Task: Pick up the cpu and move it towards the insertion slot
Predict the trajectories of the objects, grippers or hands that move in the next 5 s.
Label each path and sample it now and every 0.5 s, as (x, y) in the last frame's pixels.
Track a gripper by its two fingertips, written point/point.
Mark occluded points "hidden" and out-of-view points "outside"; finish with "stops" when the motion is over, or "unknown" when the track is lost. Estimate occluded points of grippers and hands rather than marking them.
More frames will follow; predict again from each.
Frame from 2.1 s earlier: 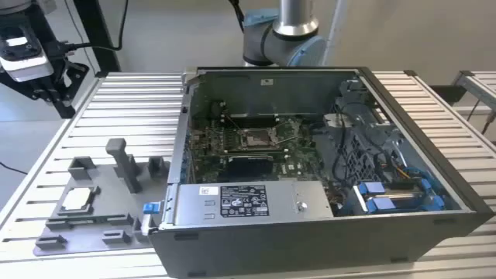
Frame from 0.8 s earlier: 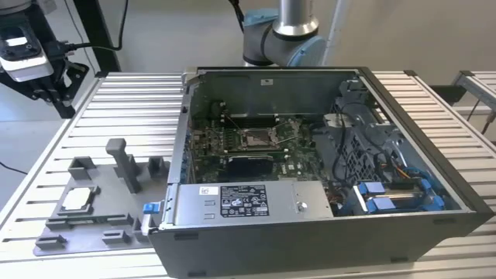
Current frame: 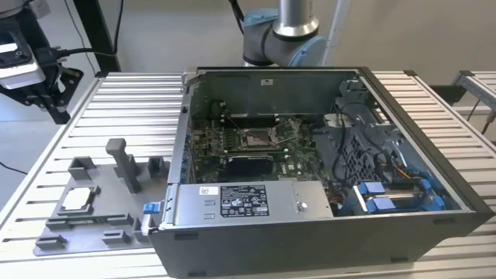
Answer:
black two-finger gripper: (60, 122)/(66, 122) (54, 129)/(59, 128) (47, 133)/(53, 132) (43, 135)/(49, 134) (41, 135)/(50, 134) (37, 135)/(53, 134) (30, 134)/(58, 133) (27, 134)/(61, 133) (26, 134)/(62, 133) stops

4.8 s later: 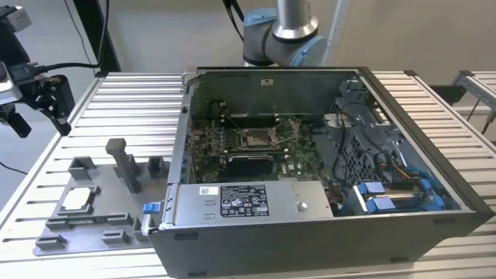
black two-finger gripper: (26, 136)/(64, 134) (28, 140)/(65, 138) (30, 144)/(67, 143) (33, 148)/(69, 147) (35, 153)/(71, 151) (37, 156)/(72, 155) (39, 160)/(74, 158) (42, 164)/(77, 162) (44, 166)/(78, 164) (45, 169)/(80, 168) (47, 174)/(81, 172)

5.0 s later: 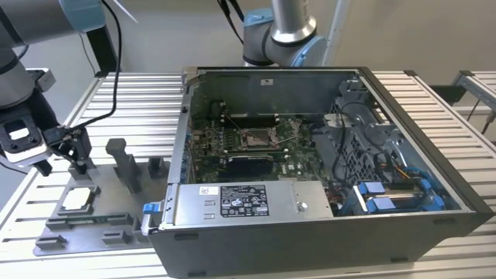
black two-finger gripper: (47, 174)/(81, 172) (49, 177)/(83, 175) (51, 180)/(84, 179) (52, 184)/(85, 182) (54, 186)/(87, 184) (55, 188)/(87, 187) (56, 190)/(88, 189) (57, 192)/(89, 191) (58, 194)/(90, 193) (59, 197)/(91, 195) (60, 199)/(91, 196)

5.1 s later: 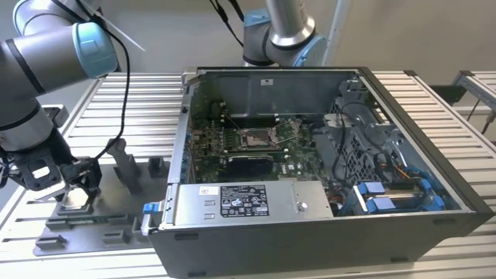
silver square CPU: (77, 198) (77, 198) (77, 198) (77, 198) (77, 198) (77, 198) (77, 198) (77, 198) (76, 197) (72, 192) (67, 187)
black two-finger gripper: (60, 199)/(91, 197) (61, 200)/(92, 197) (61, 200)/(92, 198) (61, 201)/(92, 198) (61, 201)/(92, 199) (62, 201)/(91, 199) (63, 201)/(90, 200) (64, 201)/(88, 200) (64, 201)/(87, 199) (60, 195)/(84, 194) (56, 190)/(80, 189)

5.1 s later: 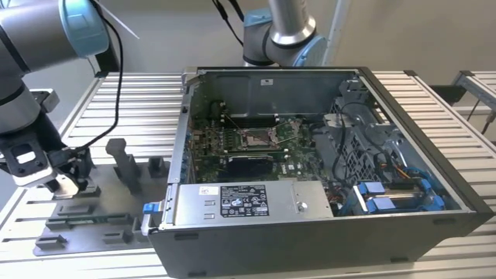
silver square CPU: (66, 186) (59, 179) (54, 172) (48, 164) (40, 156) (32, 145) (27, 138) (22, 132) (20, 129) (28, 127) (39, 127)
black two-finger gripper: (55, 189)/(80, 188) (49, 182)/(75, 181) (43, 175)/(70, 174) (36, 167)/(64, 166) (28, 158)/(57, 157) (20, 147)/(50, 146) (14, 140)/(46, 138) (10, 134)/(42, 133) (7, 130)/(40, 129) (15, 129)/(47, 129) (26, 129)/(58, 128)

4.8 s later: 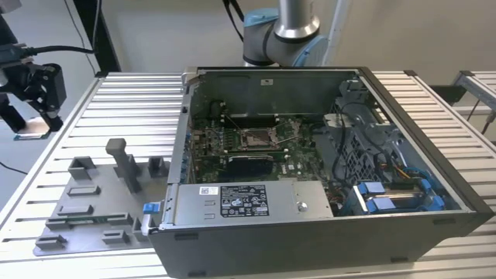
silver square CPU: (34, 127) (47, 127) (59, 127) (72, 126) (82, 125) (91, 125) (101, 125) (110, 125) (118, 124) (126, 124) (133, 123)
black two-finger gripper: (21, 129)/(53, 129) (34, 129)/(66, 128) (46, 128)/(78, 128) (58, 128)/(89, 127) (68, 128)/(98, 127) (77, 127)/(108, 127) (87, 127)/(117, 127) (96, 127)/(126, 126) (104, 127)/(134, 126) (112, 127)/(141, 126) (119, 126)/(149, 126)

